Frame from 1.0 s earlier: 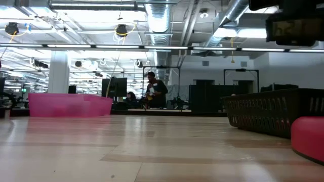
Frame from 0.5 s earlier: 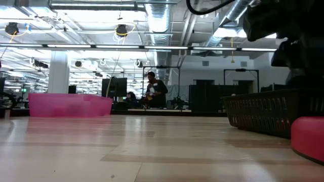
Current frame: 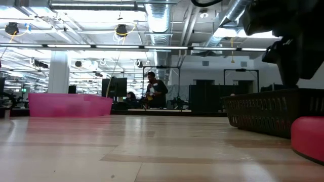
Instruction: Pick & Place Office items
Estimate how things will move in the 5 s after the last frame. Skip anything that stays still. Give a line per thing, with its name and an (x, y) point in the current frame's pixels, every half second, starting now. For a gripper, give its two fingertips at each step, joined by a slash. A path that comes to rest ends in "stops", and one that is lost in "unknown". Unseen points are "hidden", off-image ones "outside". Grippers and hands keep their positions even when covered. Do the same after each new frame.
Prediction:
robot's left gripper: outside (114, 10)/outside (89, 31)/(85, 17) (88, 49)/(82, 37) (90, 59)/(86, 49) (90, 75)/(86, 67) (89, 79)/(86, 71) (90, 77)/(87, 69) stops
robot's right gripper: (301, 83)/(287, 91) (286, 41)/(283, 58) (284, 8)/(290, 29) outside/(279, 16) (266, 1)/(274, 19) outside/(250, 14) outside/(199, 12) (259, 41)/(252, 51) (265, 43)/(259, 50) (266, 45)/(260, 53) (265, 43)/(261, 55)

